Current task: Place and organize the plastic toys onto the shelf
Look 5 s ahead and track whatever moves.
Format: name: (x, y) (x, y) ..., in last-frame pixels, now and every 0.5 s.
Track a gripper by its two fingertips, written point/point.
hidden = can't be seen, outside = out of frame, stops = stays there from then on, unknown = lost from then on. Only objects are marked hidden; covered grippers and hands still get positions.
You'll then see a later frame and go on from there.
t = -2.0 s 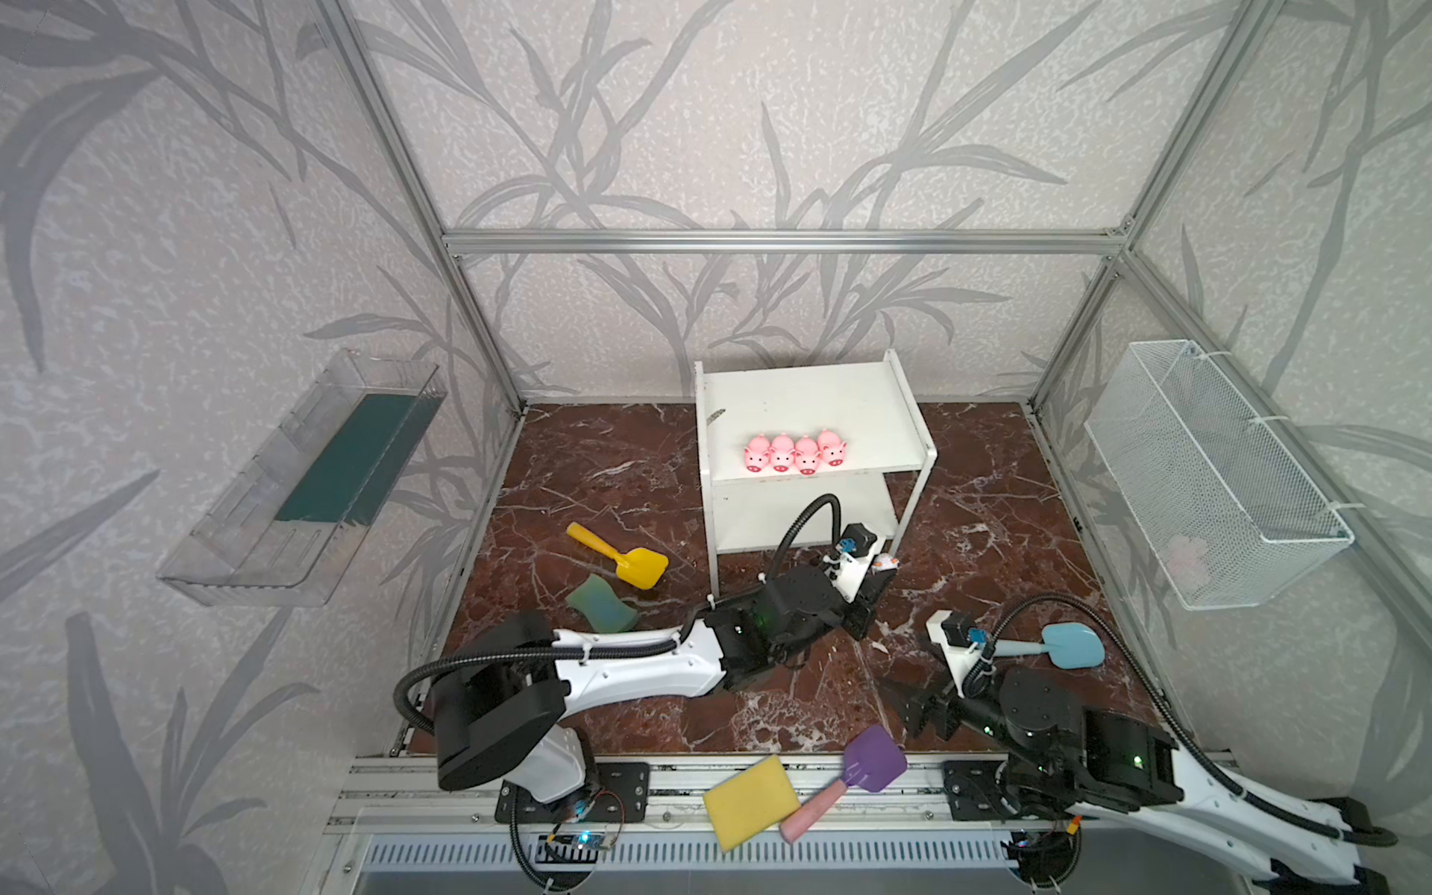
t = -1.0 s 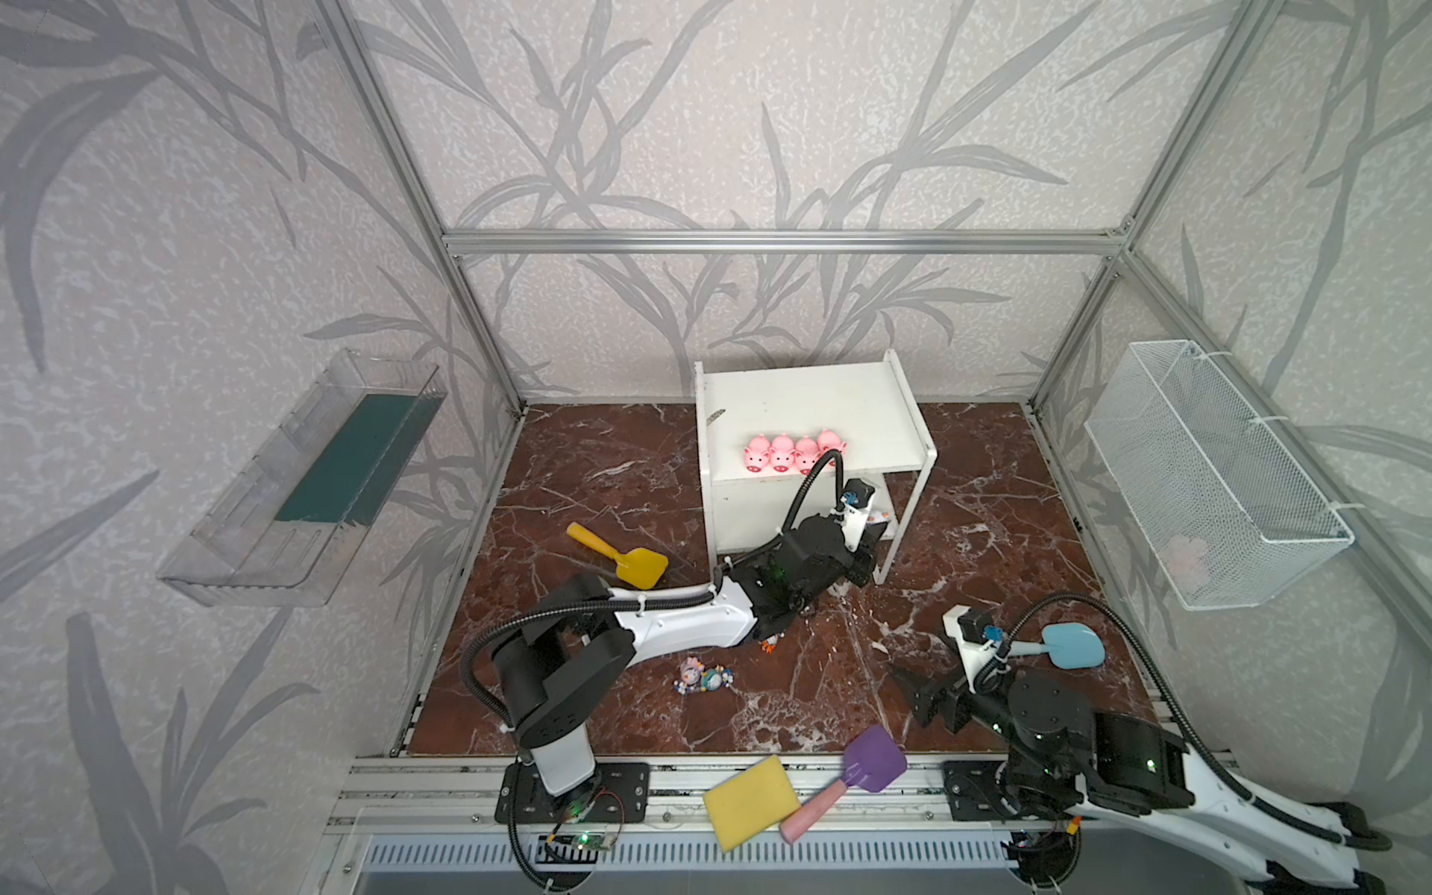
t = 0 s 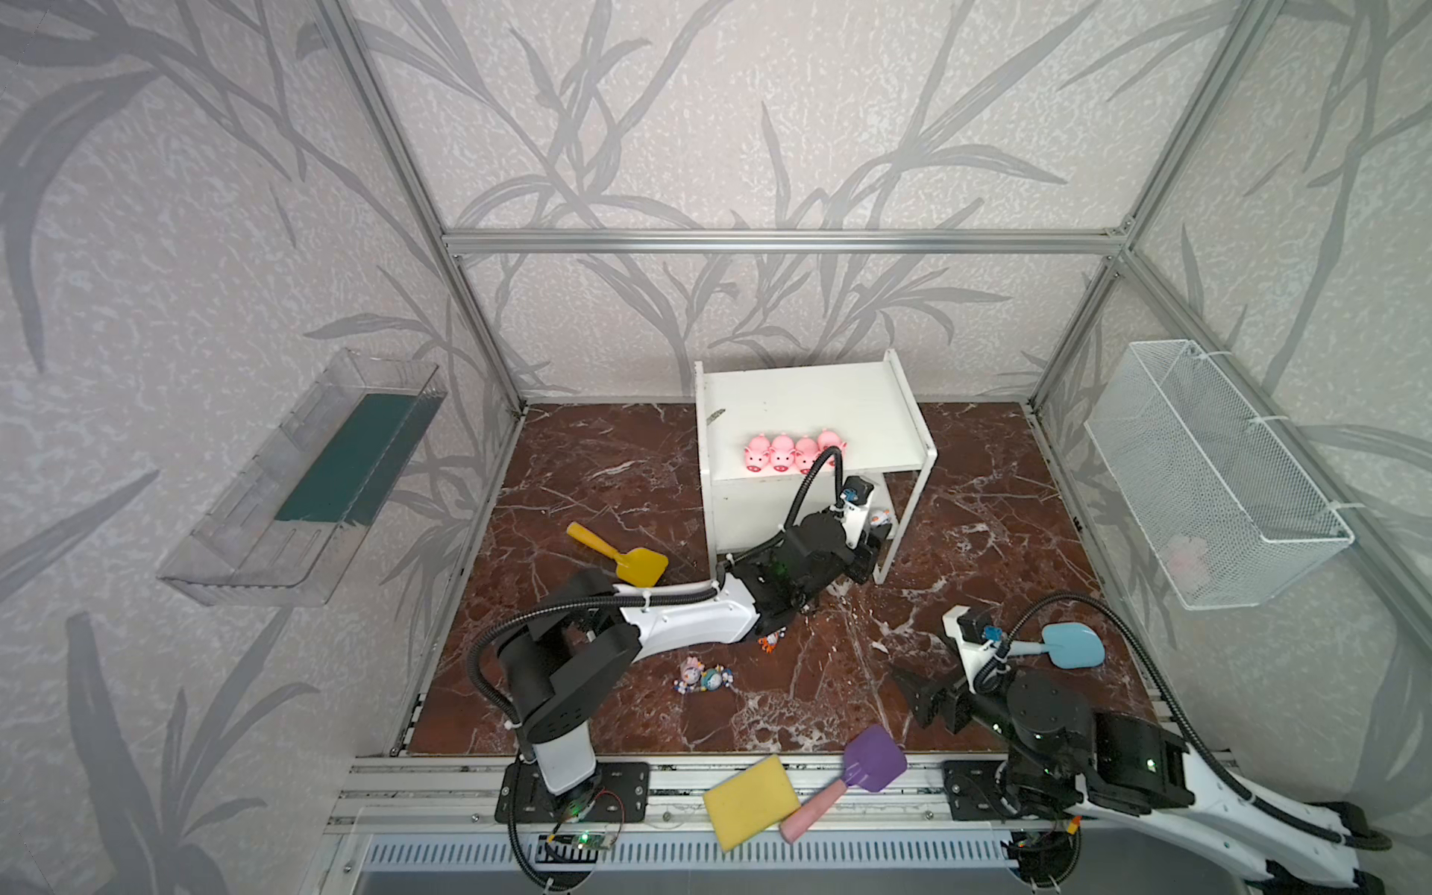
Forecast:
robot's left gripper: (865, 511)/(890, 526) (857, 512)/(885, 529) (853, 513)/(879, 529) (846, 511)/(881, 532) (836, 551)/(871, 579) (765, 617)/(800, 647) (698, 622)/(734, 649) (678, 624)/(717, 652) (677, 624)/(716, 652) (677, 624)/(716, 652) (698, 629)/(735, 659)
robot's right gripper: (890, 666)/(933, 632) (890, 666)/(933, 632) (890, 666)/(934, 632) (891, 666)/(934, 632) (881, 671)/(923, 636) (850, 685)/(876, 661) (803, 653)/(831, 631) (764, 641)/(787, 613) (752, 649)/(766, 624) (758, 651)/(764, 639) (771, 676)/(776, 664)

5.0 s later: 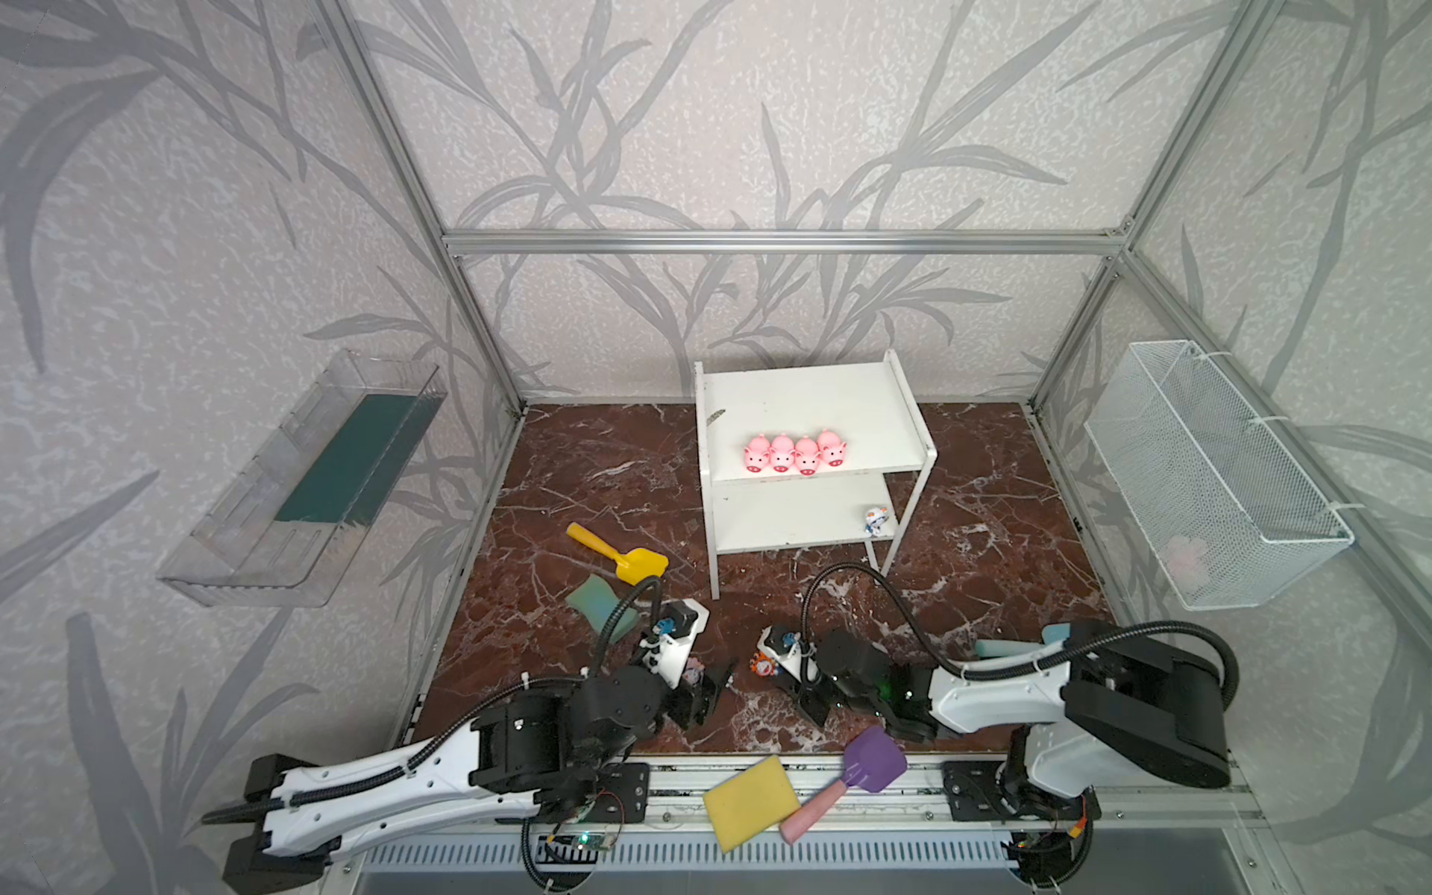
orange figurine: (765, 665) (792, 648) (817, 633) (823, 630) (830, 626) (835, 620) (844, 595) (856, 554) (846, 535) stops
robot's left gripper: (702, 630)/(739, 661) (757, 632)/(792, 662) (798, 637)/(830, 665) (808, 625)/(835, 645) (818, 620)/(840, 635) (836, 622)/(846, 629) (846, 584)/(858, 595) (854, 546)/(867, 557) (846, 528)/(857, 538) (843, 523)/(854, 533) (838, 513)/(850, 522)
robot's right gripper: (770, 676)/(776, 665) (800, 651)/(808, 640) (816, 650)/(824, 639) (823, 648)/(831, 638) (826, 645)/(834, 634) (829, 641)/(837, 631) (851, 666)/(889, 624) (881, 663)/(926, 624) stops

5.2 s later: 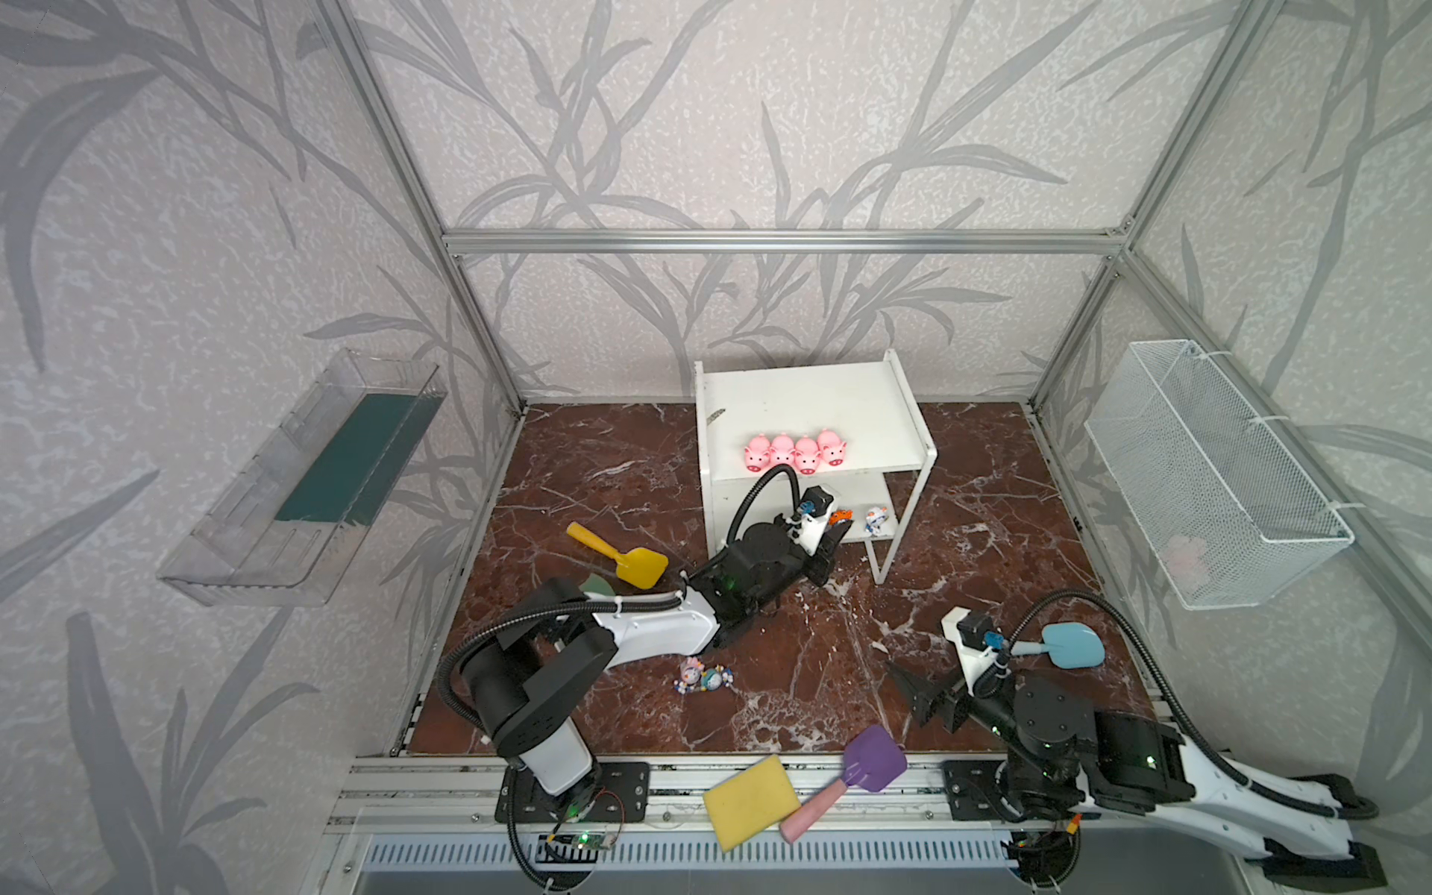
blue figurine: (716, 678) (716, 678) (716, 678) (716, 678) (716, 678) (716, 678) (710, 674) (738, 670) (776, 641) (810, 626) (816, 630)
robot's left gripper: (837, 512)/(849, 521) (829, 506)/(855, 526) (805, 515)/(838, 544) (757, 590)/(798, 643) (675, 612)/(724, 649) (643, 607)/(696, 635) (639, 606)/(693, 633) (657, 612)/(708, 642) (730, 619)/(771, 651) (788, 617)/(816, 638) (816, 616)/(833, 629)
robot's right gripper: (887, 663)/(930, 623) (886, 665)/(929, 625) (874, 677)/(914, 632) (824, 703)/(854, 658) (767, 720)/(788, 674) (729, 692)/(746, 651) (716, 687)/(722, 664) (746, 692)/(749, 680) (776, 651)/(783, 641) (812, 639)/(820, 629) (816, 646)/(824, 636)

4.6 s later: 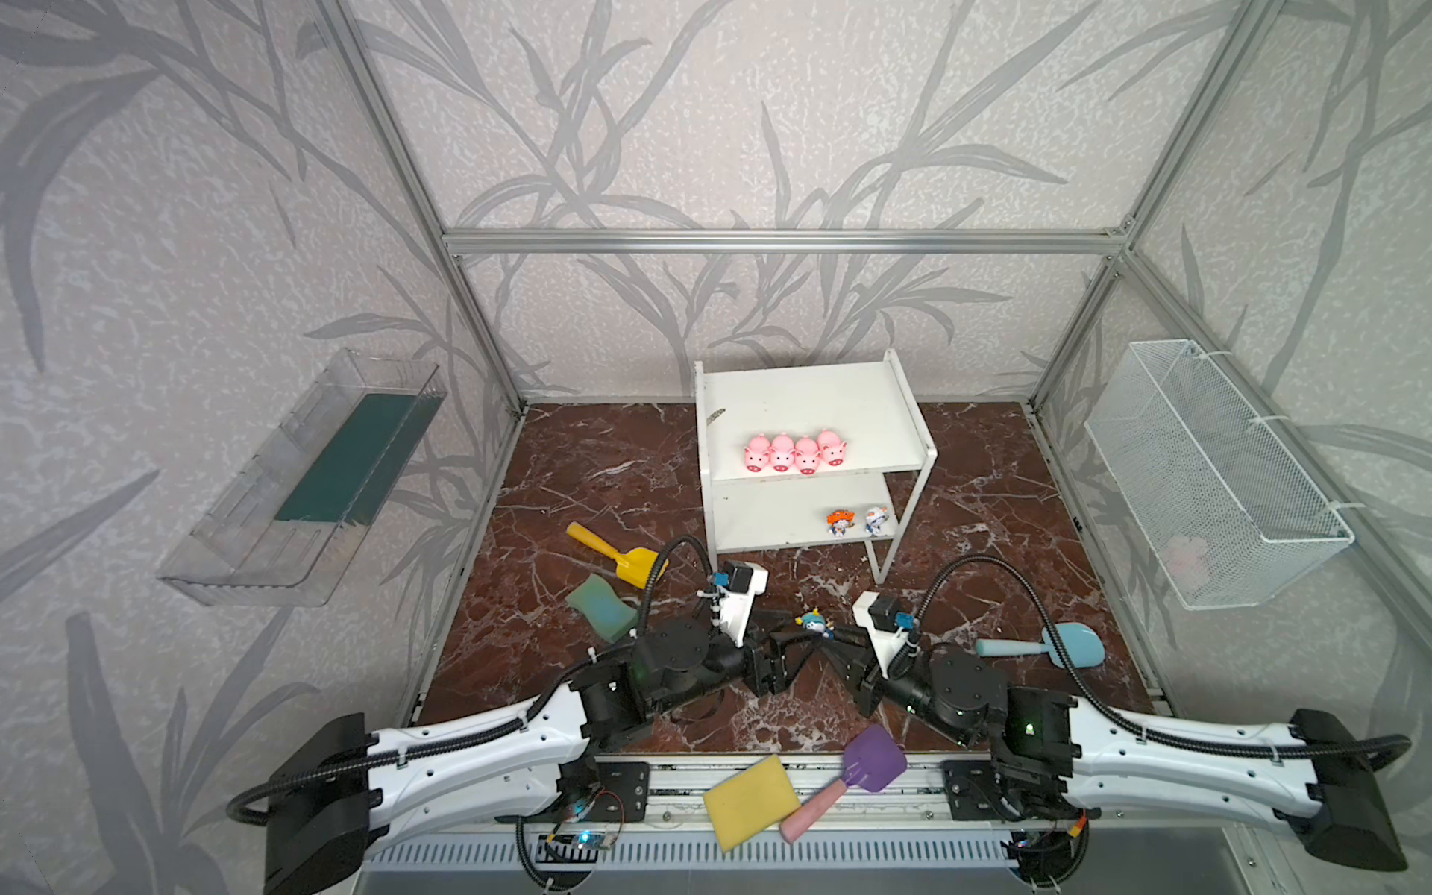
blue figurine: (814, 624) (817, 631) (821, 624) (826, 622) (819, 609) (803, 576) (805, 547) (804, 531) stops
robot's left gripper: (794, 617)/(820, 637) (818, 616)/(834, 629) (824, 620)/(838, 631) (828, 620)/(837, 626) (820, 600)/(830, 609) (799, 568)/(811, 577) (804, 538)/(816, 546) (802, 521)/(814, 529) (797, 513)/(809, 520) (788, 508)/(816, 524) (760, 517)/(794, 536)
robot's right gripper: (815, 638)/(823, 628) (816, 647)/(824, 637) (822, 639)/(831, 630) (824, 634)/(833, 625) (823, 660)/(860, 621) (862, 673)/(905, 627) (881, 669)/(925, 623) stops

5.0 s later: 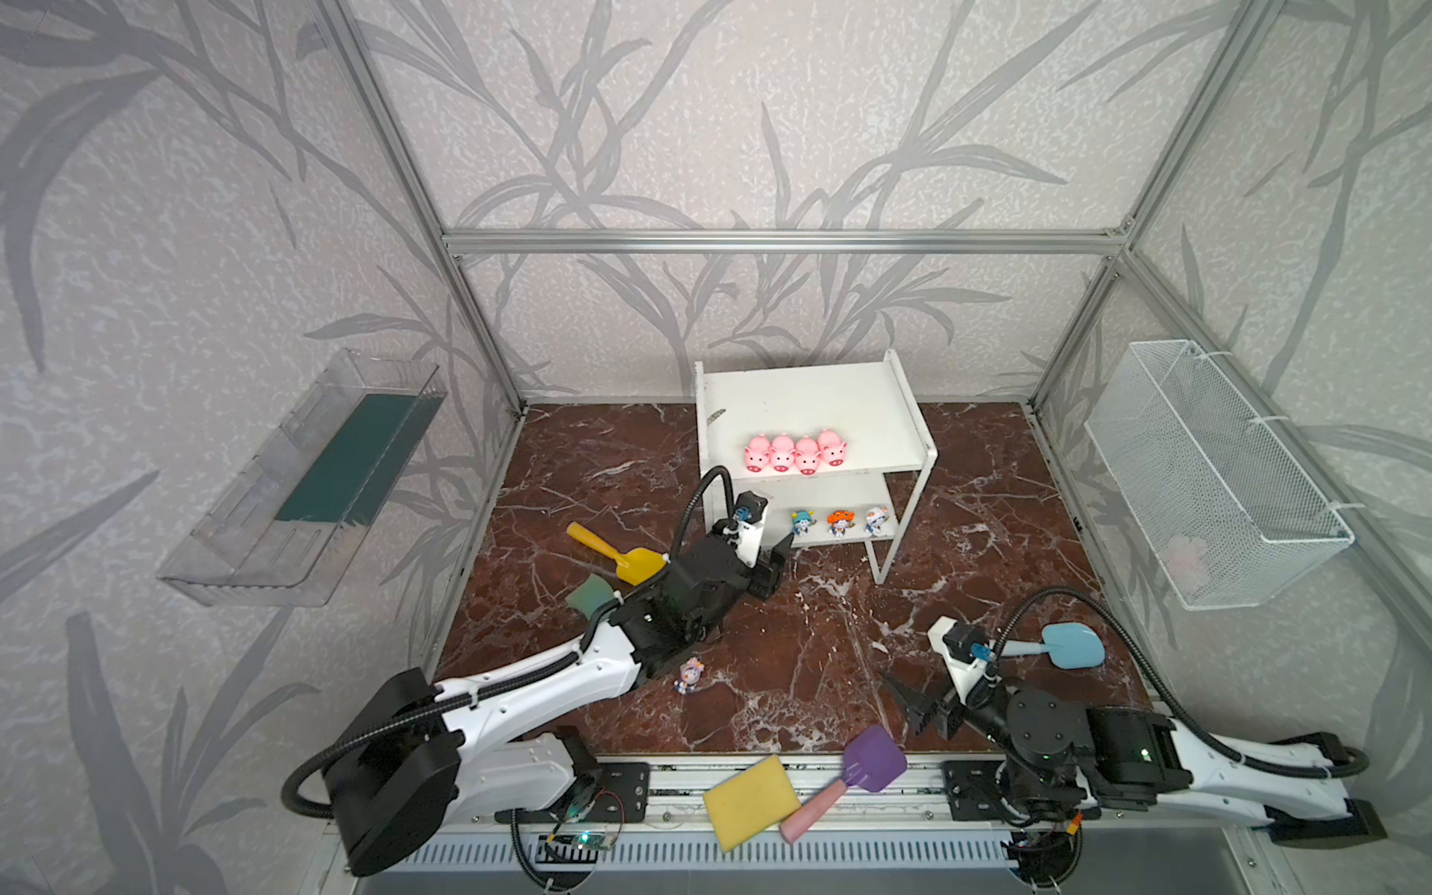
pink figurine: (689, 673) hidden hidden hidden hidden hidden hidden hidden hidden (797, 574) (778, 549)
robot's left gripper: (760, 517)/(794, 536) (730, 573)/(761, 598) (679, 628)/(715, 644) (674, 676)/(714, 684) (679, 674)/(710, 680) (692, 672)/(713, 677) (693, 675)/(710, 679) (700, 669)/(714, 673) (761, 625)/(774, 632) (799, 565)/(813, 574) (777, 537)/(791, 544)
robot's right gripper: (879, 672)/(922, 624) (827, 699)/(863, 644) (763, 712)/(793, 654) (773, 697)/(805, 643) (795, 698)/(827, 645) (805, 697)/(837, 646) (811, 698)/(843, 648) (815, 698)/(848, 649) (826, 700)/(858, 650) (846, 702)/(878, 651) (853, 704)/(884, 651)

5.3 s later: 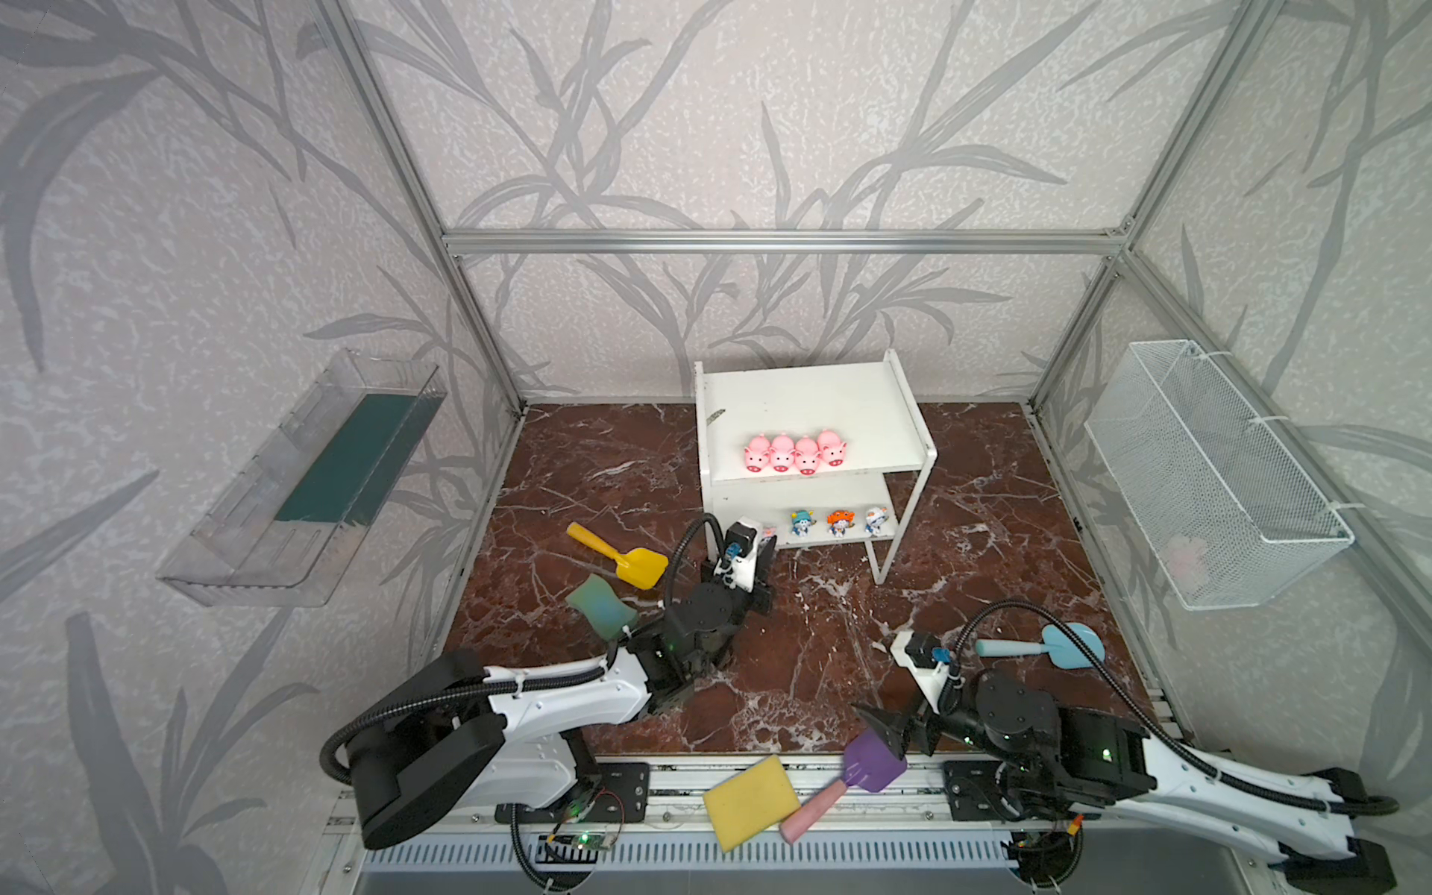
robot's left gripper: (761, 532)/(775, 538) (767, 527)/(781, 532) (765, 520)/(778, 525) (764, 516)/(777, 520) (762, 515)/(781, 521) (758, 515)/(779, 521) (747, 516)/(777, 525) (736, 524)/(774, 540) (735, 556)/(775, 590) (607, 565)/(671, 574) (543, 545)/(605, 528)
robot's right gripper: (854, 703)/(884, 650) (854, 703)/(885, 649) (855, 702)/(885, 648) (856, 703)/(886, 649) (856, 703)/(886, 650) (856, 704)/(886, 650) (855, 704)/(886, 650) (855, 704)/(886, 650) (866, 670)/(910, 632) (924, 589)/(982, 587) (920, 557)/(975, 552)

